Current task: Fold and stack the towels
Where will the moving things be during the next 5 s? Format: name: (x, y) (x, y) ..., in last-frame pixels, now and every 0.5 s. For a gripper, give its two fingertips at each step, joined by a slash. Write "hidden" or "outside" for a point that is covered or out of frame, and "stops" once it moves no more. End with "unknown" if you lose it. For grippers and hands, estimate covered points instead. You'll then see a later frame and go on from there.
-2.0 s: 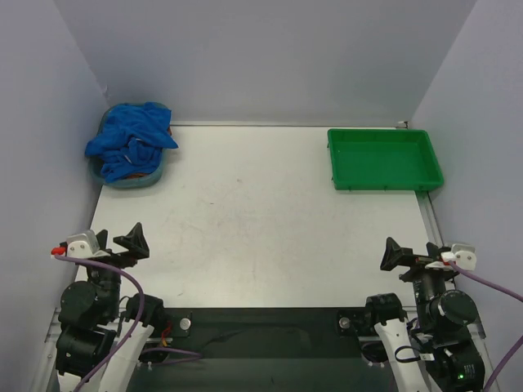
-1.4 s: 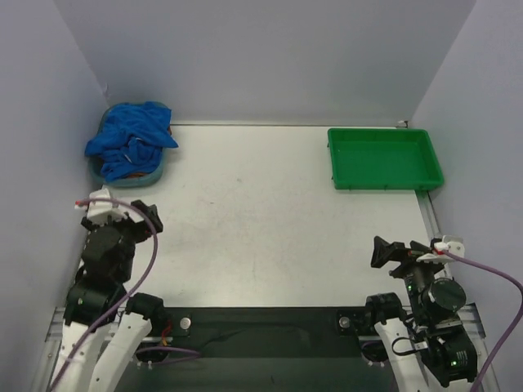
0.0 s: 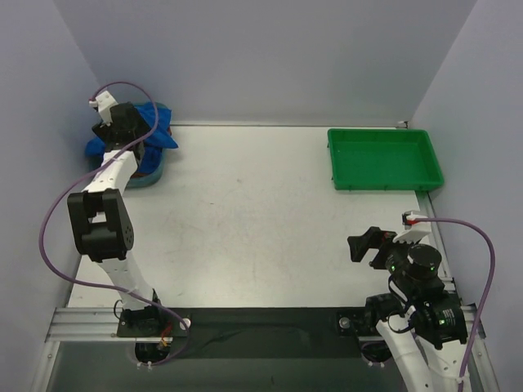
blue towel: (137, 131) (137, 131) (136, 131) (153, 112) (252, 173) (275, 222) (280, 244) (277, 252) (276, 264) stops
robot's left gripper: (115, 139)/(135, 124) (125, 128)/(133, 122) (120, 121)/(120, 121) (159, 51)/(159, 51) (238, 132)/(238, 132) (267, 280)/(281, 292) (243, 218)/(258, 219) (246, 255)/(254, 256) (234, 282)/(250, 286) (226, 227)/(243, 228) (228, 225)/(243, 227)
robot's right gripper: (346, 230)/(375, 230) (346, 230)/(374, 230) (346, 230)/(374, 230) (346, 230)/(374, 230) (350, 228)/(379, 225) (336, 227)/(362, 227) (321, 221)/(337, 222) (299, 243)/(311, 242) (303, 253)/(316, 251) (311, 206)/(324, 203) (311, 209)/(323, 206)

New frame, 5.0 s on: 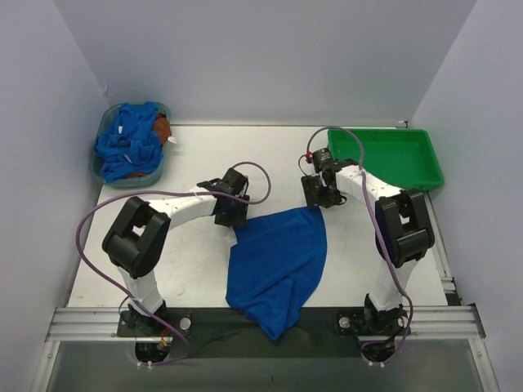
blue towel: (276, 265) (276, 265) (276, 265) (276, 265) (276, 265) (276, 265) (275, 265) (270, 259) (265, 199) (267, 152) (276, 172)
robot's left gripper: (229, 225)/(243, 227) (233, 223)/(241, 224) (234, 222)/(240, 222) (231, 220)/(244, 222) (231, 223)/(244, 224) (231, 227)/(244, 228) (235, 228)/(235, 228) (224, 206)/(224, 206) (214, 143)/(214, 143) (204, 105)/(204, 105) (195, 130)/(195, 130)
robot's right gripper: (310, 209)/(322, 206) (311, 211)/(322, 208) (309, 209)/(318, 207) (307, 208)/(314, 207) (306, 208)/(312, 207) (306, 208)/(311, 207) (306, 208)/(307, 208) (306, 196)/(306, 196) (309, 136)/(309, 136) (329, 100)/(329, 100) (348, 119)/(348, 119)

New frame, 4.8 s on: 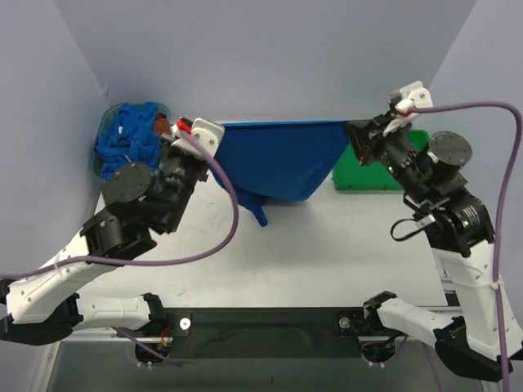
blue towel: (276, 162) (275, 191) (253, 166) (249, 157) (260, 161) (259, 190) (253, 192) (251, 202) (253, 208) (257, 211) (260, 214)
robot's left gripper: (202, 124)/(202, 124) (194, 121)/(194, 121) (184, 83)/(184, 83) (182, 74)/(182, 74) (179, 82)/(179, 82) (197, 84)/(197, 84) (208, 124)/(208, 124) (205, 139)/(205, 139) (204, 159)/(204, 159) (207, 216)/(207, 216) (218, 228)/(218, 228)
robot's right gripper: (343, 113)/(343, 113) (353, 107)/(353, 107) (319, 91)/(320, 91) (337, 85)/(338, 85) (350, 89)/(350, 89) (318, 78)/(318, 78) (294, 121)/(294, 121) (294, 143)/(294, 143) (297, 161)/(297, 161) (296, 213)/(296, 213) (303, 216)/(303, 216)

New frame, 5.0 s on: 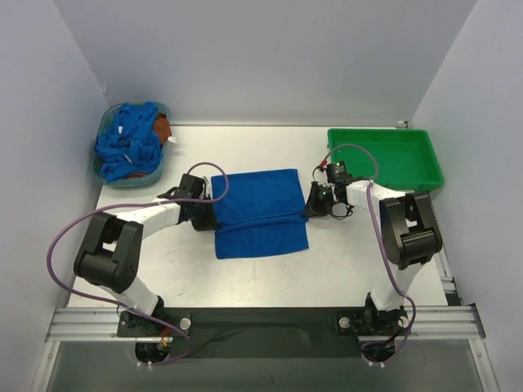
blue towel: (260, 214) (261, 217) (262, 220) (262, 223) (262, 220) (262, 214) (262, 216) (263, 219) (263, 221) (263, 221) (260, 226)
robot's left gripper: (219, 228)/(219, 228) (216, 210)/(216, 210) (219, 234)/(219, 234) (219, 246)/(219, 246) (220, 232)/(220, 232) (216, 219)/(216, 219) (214, 214)/(214, 214) (208, 245)/(215, 244) (206, 242)/(223, 238) (224, 253)/(235, 251) (212, 266)/(225, 263)
robot's right gripper: (304, 215)/(304, 215) (307, 203)/(307, 203) (310, 222)/(310, 222) (308, 238)/(308, 238) (307, 228)/(307, 228) (307, 215)/(307, 215) (308, 211)/(308, 211) (310, 236)/(315, 237) (309, 226)/(318, 226) (304, 233)/(308, 233) (309, 248)/(316, 248)

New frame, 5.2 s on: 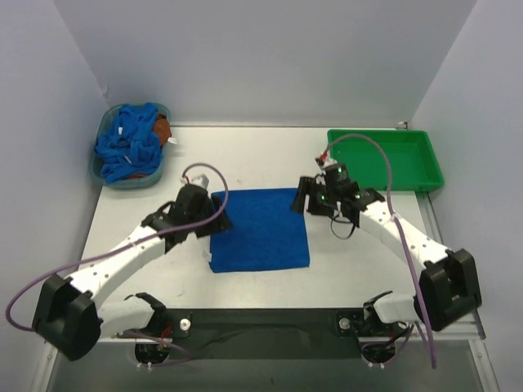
blue towel: (258, 230) (257, 230) (253, 228) (250, 227) (249, 227) (248, 228) (248, 229) (249, 232) (252, 240) (257, 251) (257, 251)
robot's left gripper: (217, 228)/(233, 223) (231, 193)/(240, 188) (221, 192)/(228, 187) (211, 192)/(221, 183) (208, 192)/(215, 187) (200, 195)/(208, 189) (194, 195)/(208, 184) (218, 229)/(236, 226) (221, 263)/(240, 263) (206, 244)/(225, 244) (194, 211)/(208, 210)
robot's right gripper: (291, 208)/(306, 208) (258, 179)/(275, 182) (274, 177)/(289, 183) (277, 176)/(294, 181) (267, 191)/(285, 190) (273, 226)/(286, 225) (273, 229)/(287, 228) (280, 237)/(292, 234) (297, 267)/(305, 264) (300, 241)/(307, 239) (295, 202)/(303, 199)

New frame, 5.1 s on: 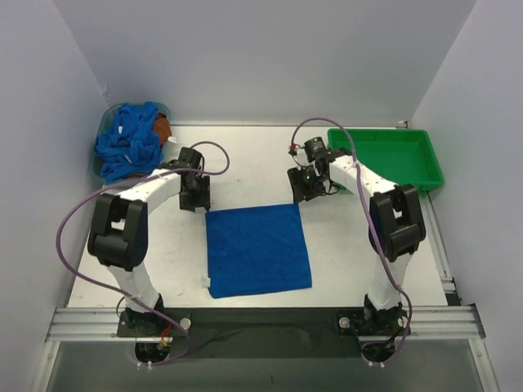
robot's left gripper: (194, 210)/(209, 209) (195, 211)/(209, 211) (195, 211)/(210, 211) (195, 211)/(211, 212) (198, 208)/(214, 209) (202, 205)/(217, 206) (203, 212)/(215, 214) (207, 212)/(214, 214) (201, 210)/(213, 212) (210, 209)/(210, 209) (213, 201)/(213, 201)
robot's right gripper: (294, 201)/(302, 198) (289, 202)/(297, 198) (289, 204)/(295, 201) (293, 205)/(293, 205) (293, 204)/(293, 204) (293, 205)/(293, 205) (293, 205)/(293, 205) (293, 205)/(293, 205) (293, 205)/(293, 205) (293, 205)/(293, 205) (300, 196)/(300, 196)

